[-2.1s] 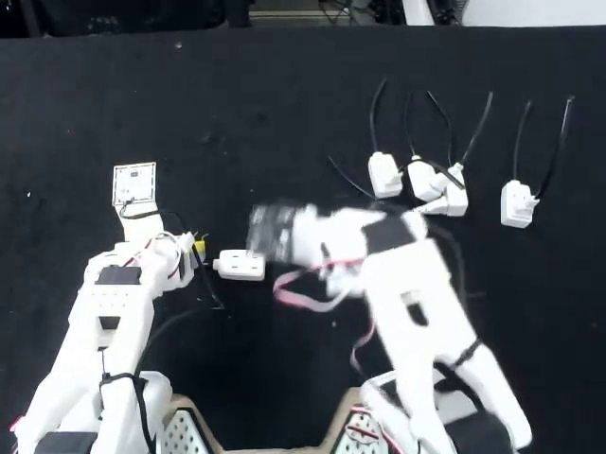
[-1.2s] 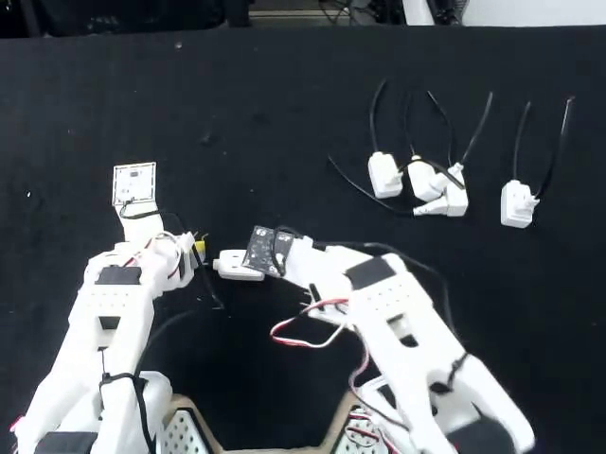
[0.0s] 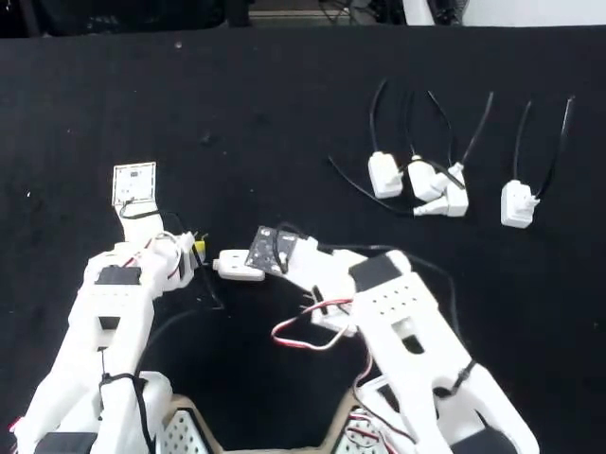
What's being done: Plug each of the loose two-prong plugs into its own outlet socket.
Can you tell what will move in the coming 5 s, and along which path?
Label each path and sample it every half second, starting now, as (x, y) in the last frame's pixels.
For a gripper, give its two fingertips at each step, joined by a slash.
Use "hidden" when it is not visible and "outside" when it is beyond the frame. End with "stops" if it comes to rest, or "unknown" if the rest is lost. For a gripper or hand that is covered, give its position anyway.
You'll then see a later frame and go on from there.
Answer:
left gripper: (161, 257)/(200, 252) (161, 257)/(200, 252) (161, 257)/(200, 252) (161, 257)/(200, 252) (161, 257)/(200, 252) (161, 257)/(200, 252) (161, 257)/(200, 252) (155, 250)/(196, 240) (150, 242)/(195, 229) (154, 237)/(203, 226) (158, 234)/(208, 225)
right gripper: (317, 299)/(326, 285) (310, 305)/(318, 290) (305, 308)/(313, 294) (309, 306)/(318, 292) (315, 315)/(324, 302) (307, 311)/(318, 298) (303, 307)/(314, 293) (273, 295)/(283, 283) (231, 281)/(242, 268) (217, 278)/(228, 265) (217, 280)/(228, 267)

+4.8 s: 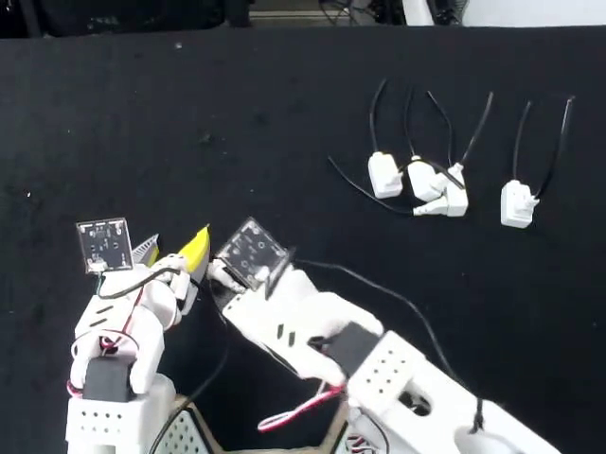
white two-prong plug with black cord: (223, 275) (223, 274) (223, 272) (223, 272) (230, 267) (247, 256) hidden hidden hidden hidden hidden
left gripper: (158, 235)/(208, 225) (158, 234)/(208, 225) (157, 234)/(207, 224) (157, 234)/(207, 224) (152, 235)/(202, 225) (139, 239)/(188, 226) (150, 251)/(191, 240) (157, 260)/(195, 252) (155, 264)/(191, 257) (159, 267)/(195, 261) (165, 270)/(202, 265)
right gripper: (217, 281)/(228, 268) (216, 279)/(228, 266) (216, 277)/(227, 264) (216, 277)/(227, 263) (223, 272)/(235, 259) (242, 262)/(254, 251) (251, 268)/(263, 257) (253, 270)/(265, 260) (253, 269)/(265, 259) (258, 261)/(271, 251) (264, 251)/(278, 242)

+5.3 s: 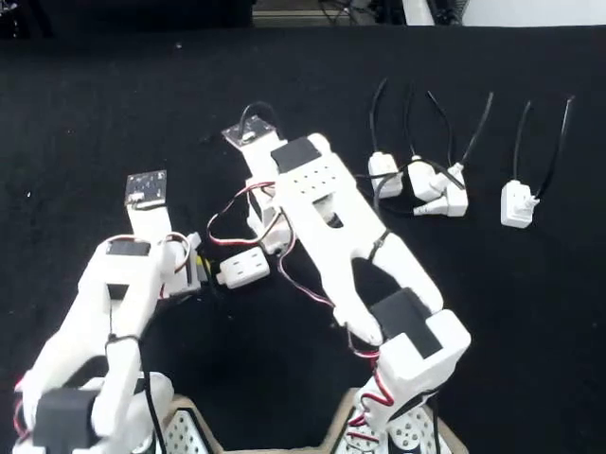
white two-prong plug with black cord: (276, 240) (268, 243) (256, 247) (253, 255) (257, 255) (259, 255) (259, 255) (259, 255) (260, 257) (256, 259) (250, 260)
left gripper: (169, 271)/(205, 267) (156, 268)/(194, 258) (145, 278)/(182, 271) (143, 281)/(180, 274) (143, 281)/(180, 274) (143, 281)/(180, 274) (143, 281)/(180, 274) (143, 281)/(180, 274) (143, 281)/(180, 274) (139, 281)/(176, 274) (134, 282)/(171, 273)
right gripper: (268, 245)/(282, 236) (261, 248)/(275, 240) (250, 252)/(264, 243) (246, 258)/(261, 248) (251, 258)/(265, 248) (252, 258)/(266, 249) (252, 258)/(266, 249) (252, 258)/(266, 249) (253, 260)/(267, 250) (250, 262)/(264, 252) (244, 264)/(257, 254)

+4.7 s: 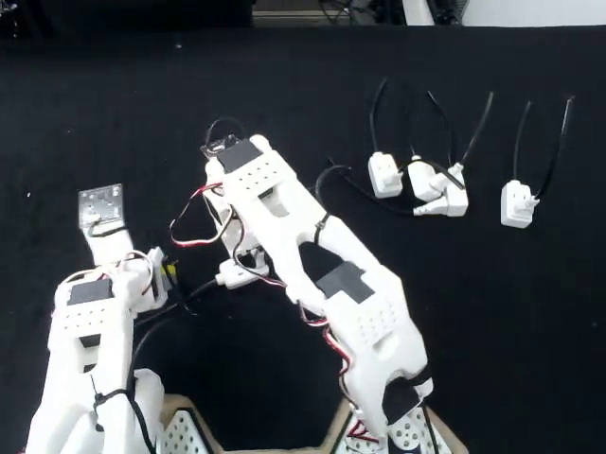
white outlet socket with black cord: (242, 270) (242, 269) (241, 269) hidden hidden (344, 166) (350, 155) (349, 175) (348, 196) stops
white two-prong plug with black cord: (254, 259) (248, 261) (233, 261) hidden hidden (348, 166) (354, 156) (353, 176) (353, 199) hidden (353, 199)
left gripper: (136, 282)/(173, 273) (133, 283)/(169, 272) (83, 292)/(117, 271) (63, 297)/(93, 272) (63, 297)/(93, 272) (65, 295)/(96, 270) stops
right gripper: (247, 262)/(261, 253) (241, 265)/(255, 254) (228, 267)/(239, 253) (234, 270)/(241, 255) (266, 233)/(276, 219) (341, 167)/(358, 163) (346, 157)/(363, 155) (345, 176)/(362, 174) (345, 196)/(362, 194) (331, 189)/(365, 188) (341, 130)/(384, 128)

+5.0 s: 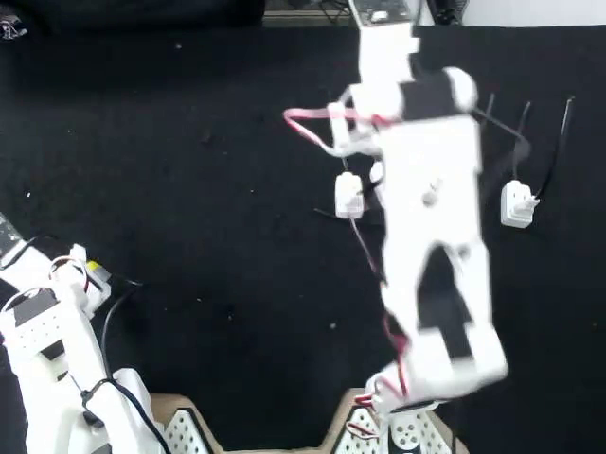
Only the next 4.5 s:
left gripper: (68, 293)/(98, 270) (91, 299)/(123, 282) (113, 305)/(147, 294) (135, 310)/(171, 306) stops
right gripper: (341, 130)/(384, 128) (355, 187)/(394, 186) (370, 244)/(403, 244) (384, 302)/(413, 302) (389, 305)/(415, 305) (393, 308)/(418, 309) stops

